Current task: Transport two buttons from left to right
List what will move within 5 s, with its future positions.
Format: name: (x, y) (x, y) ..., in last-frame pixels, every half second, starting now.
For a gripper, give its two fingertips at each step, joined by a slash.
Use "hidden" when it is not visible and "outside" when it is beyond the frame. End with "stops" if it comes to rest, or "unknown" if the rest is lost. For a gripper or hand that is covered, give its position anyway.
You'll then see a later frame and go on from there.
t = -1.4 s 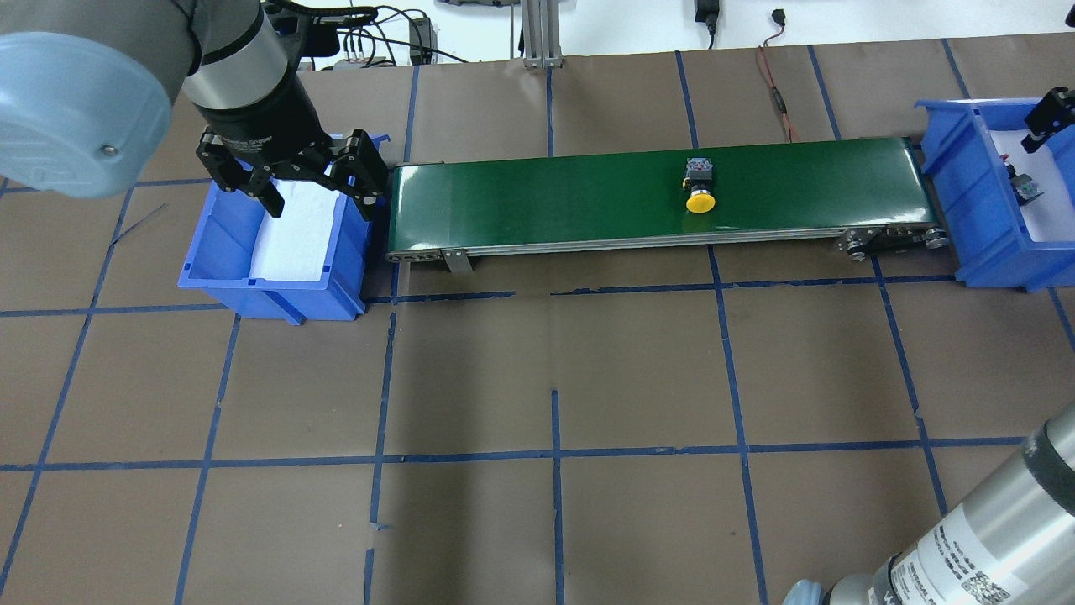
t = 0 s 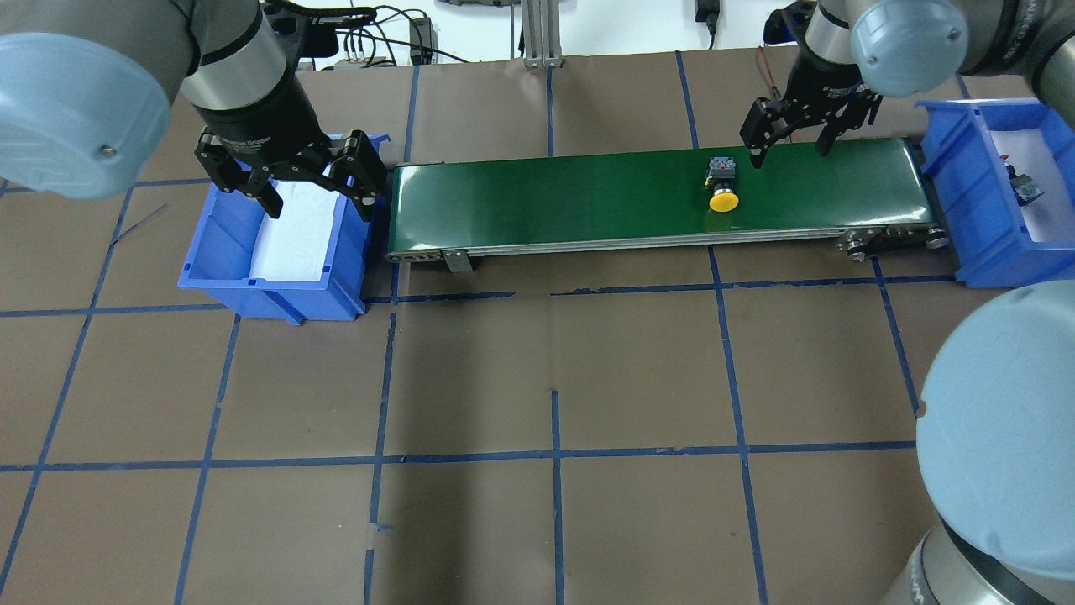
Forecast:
yellow push button with black body: (722, 183) (731, 183) (738, 183) (776, 170) (842, 145) (1003, 142) hidden hidden (1035, 158) stops
robot's right gripper: (758, 162)/(819, 152) (717, 163)/(776, 157) (713, 167)/(768, 165) (735, 162)/(761, 161) (808, 134)/(836, 131) (979, 126)/(1009, 120) (1070, 142)/outside (1046, 135)/(1073, 127) (1008, 146)/(1033, 139) (1008, 141)/(1042, 131) (984, 97)/(1042, 81)

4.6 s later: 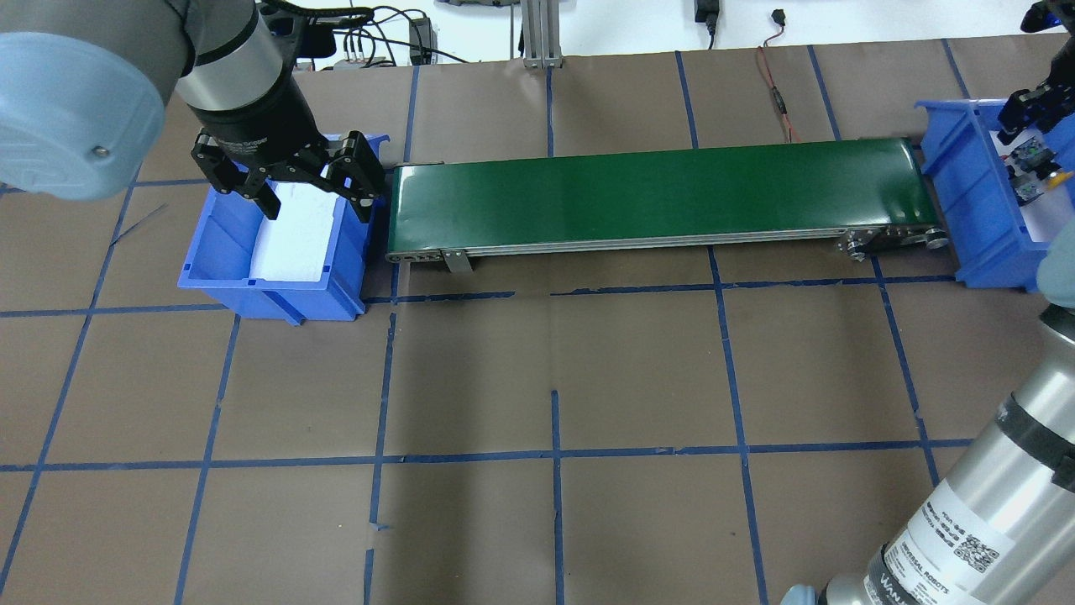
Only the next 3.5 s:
robot's right gripper: (1009, 137)/(1045, 127) (975, 92)/(1034, 77) (869, 80)/(939, 67) (789, 103)/(865, 91) (781, 142)/(865, 132) (790, 171)/(877, 161) (780, 161)/(867, 155) (742, 142)/(828, 135)

